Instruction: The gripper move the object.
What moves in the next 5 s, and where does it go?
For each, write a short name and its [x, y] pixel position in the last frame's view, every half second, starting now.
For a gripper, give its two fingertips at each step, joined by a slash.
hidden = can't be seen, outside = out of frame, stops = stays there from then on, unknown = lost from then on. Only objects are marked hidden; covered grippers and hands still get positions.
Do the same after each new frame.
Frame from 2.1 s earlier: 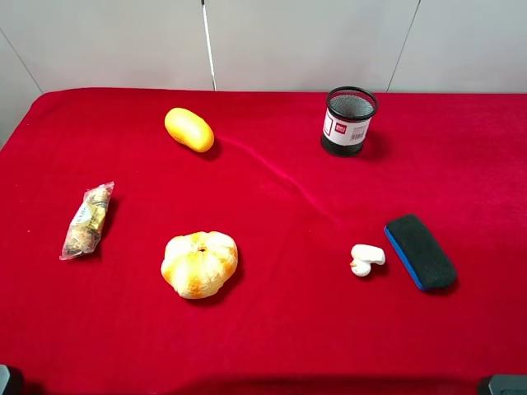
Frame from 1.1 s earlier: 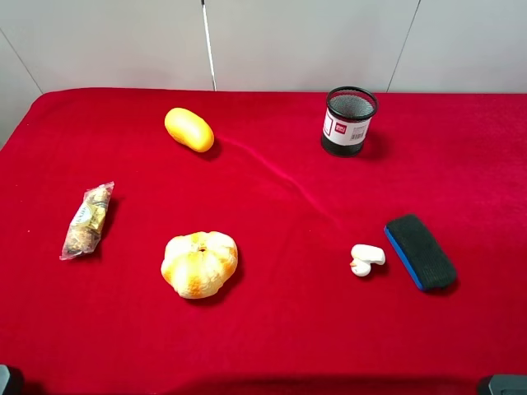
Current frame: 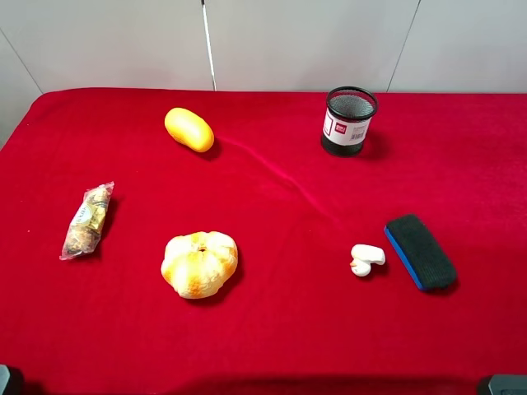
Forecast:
black robot gripper: outside [491, 207]/[525, 188] [454, 225]/[524, 205] [422, 235]/[488, 213] [407, 241]/[468, 219] [400, 246]/[459, 224] [396, 254]/[454, 233] [392, 262]/[448, 241] [397, 262]/[441, 245] [403, 260]/[435, 247] [404, 261]/[437, 248]

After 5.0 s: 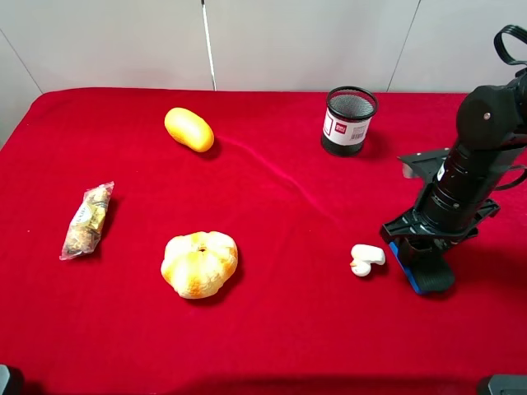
black and blue board eraser: [421, 256] [428, 244] [436, 235] [430, 212] [403, 176] [362, 159] [304, 154] [265, 162] [259, 178] [255, 194] [251, 209]
black robot gripper: [403, 263]/[436, 249] [410, 249]/[445, 237] [416, 240]/[453, 228] [410, 217]/[449, 204] [382, 181]/[423, 167] [342, 167]/[382, 150] [286, 163]/[323, 144] [250, 171]/[280, 151] [246, 188]/[273, 168] [242, 205]/[267, 186] [239, 219]/[263, 200]

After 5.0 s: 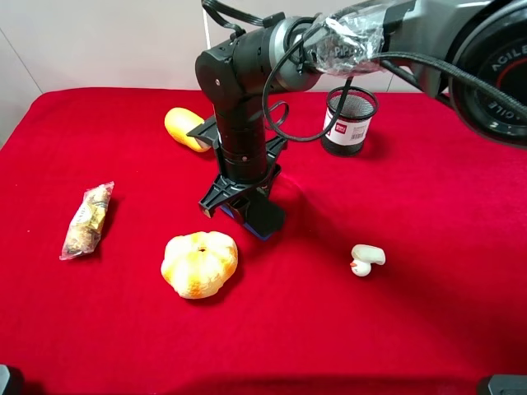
black robot gripper: [239, 221]/[263, 202] [235, 223]/[266, 199] [226, 216]/[269, 179] [218, 194]/[264, 153] [210, 156]/[263, 113] [247, 154]/[303, 105] [323, 152]/[395, 93] [410, 101]/[505, 41] outside outside outside

